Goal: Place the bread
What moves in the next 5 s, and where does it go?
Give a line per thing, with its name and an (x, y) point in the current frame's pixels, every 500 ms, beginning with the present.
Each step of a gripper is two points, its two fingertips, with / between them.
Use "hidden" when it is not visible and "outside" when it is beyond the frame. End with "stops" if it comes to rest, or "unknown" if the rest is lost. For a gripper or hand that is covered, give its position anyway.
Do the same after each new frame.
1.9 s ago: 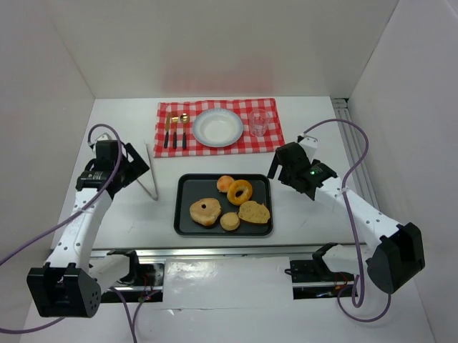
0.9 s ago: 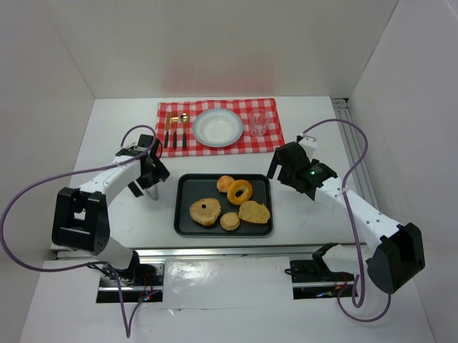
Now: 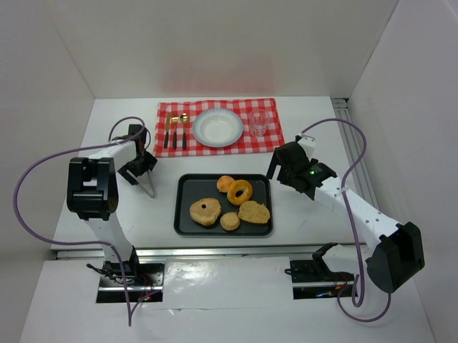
metal tongs: (142, 169) (138, 151) (185, 169) (208, 185) (209, 193) (212, 196) (213, 196) (211, 188) (194, 137) (202, 125) (224, 149)
orange ring-shaped bagel: (240, 192) (240, 192) (240, 192) (240, 192) (240, 192) (240, 192) (240, 193) (239, 182) (210, 126) (214, 124) (215, 125)
robot's left gripper: (135, 183)/(149, 170) (137, 156)/(140, 152) (174, 175)/(185, 174) (196, 193)/(206, 197) (191, 201)/(204, 206) (199, 199)/(210, 204) (202, 201)/(211, 205) (203, 195)/(207, 197) (187, 141)/(192, 140) (193, 136)/(204, 133) (211, 161)/(222, 165)

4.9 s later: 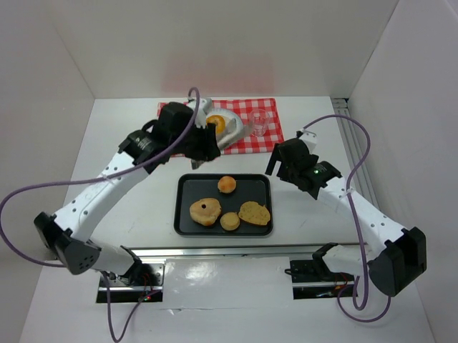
metal tongs: (224, 141) (222, 204) (222, 209) (208, 170) (199, 136) (206, 132) (204, 130) (213, 175) (202, 209) (211, 203) (214, 198)
bread slice: (254, 213) (254, 213) (252, 206) (236, 159) (217, 124) stops
robot's left gripper: (208, 150)/(220, 153) (209, 209)/(219, 215) (213, 218)/(217, 220) (200, 175)/(203, 176) (198, 145)/(200, 145) (194, 140)/(206, 138) (192, 133)/(203, 131) (198, 186)/(210, 190) (188, 211)/(201, 214) (196, 207)/(210, 210) (203, 203)/(213, 205)

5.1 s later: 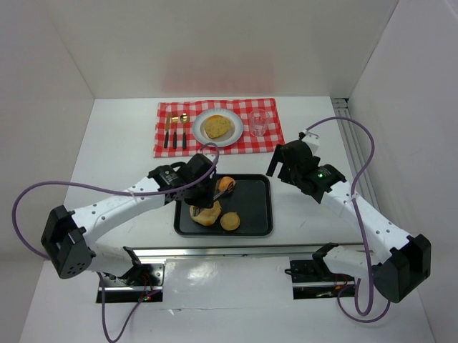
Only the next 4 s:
metal tongs: (215, 197) (197, 160) (193, 124) (199, 123) (201, 121) (183, 109) (150, 138) (142, 167) (142, 169)
small round orange bun: (227, 184) (209, 143) (201, 113) (204, 115) stops
robot's left gripper: (203, 202)/(212, 204) (185, 164)/(195, 164) (185, 125)/(194, 123) (191, 132)/(201, 130) (189, 129)/(203, 126) (178, 117)/(192, 114) (129, 153)/(142, 147) (133, 162)/(153, 152) (136, 161)/(159, 153)

